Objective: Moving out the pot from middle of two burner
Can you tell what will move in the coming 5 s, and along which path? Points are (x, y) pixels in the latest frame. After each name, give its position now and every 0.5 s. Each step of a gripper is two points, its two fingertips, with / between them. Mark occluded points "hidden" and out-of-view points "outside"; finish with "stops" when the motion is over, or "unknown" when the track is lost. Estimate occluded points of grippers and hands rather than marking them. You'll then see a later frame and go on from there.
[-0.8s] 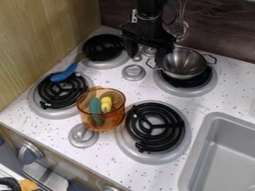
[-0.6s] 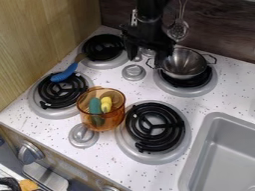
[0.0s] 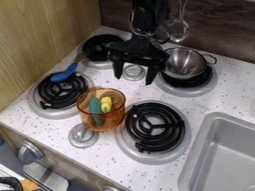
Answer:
orange transparent pot: (101, 109) (101, 109) (101, 109) (101, 109) (103, 108) (104, 103) (104, 77) (101, 65) (100, 67) (104, 70) (107, 73)
green toy cucumber: (96, 111) (96, 111) (96, 111) (96, 111) (98, 110) (98, 105) (99, 78) (96, 65) (95, 67) (98, 70) (101, 73)
yellow toy banana: (106, 105) (106, 105) (106, 105) (106, 105) (107, 104) (108, 100) (109, 74) (106, 63) (105, 65) (108, 69) (111, 71)
black robot gripper: (118, 79)/(148, 85) (116, 90)/(147, 92) (115, 101)/(146, 101) (118, 108)/(148, 109) (122, 109)/(137, 109) (123, 107)/(130, 108) (121, 83)/(127, 85) (116, 72)/(121, 74) (114, 74)/(119, 77) (117, 77)/(124, 81) (116, 78)/(128, 85)

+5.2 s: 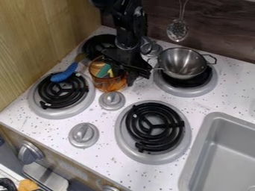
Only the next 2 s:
green toy cucumber: (102, 74) (104, 69) stops
black robot gripper: (116, 79)/(129, 86) (109, 70)/(132, 80) (106, 62)/(134, 73) (100, 65)/(131, 75) (94, 68)/(128, 77)

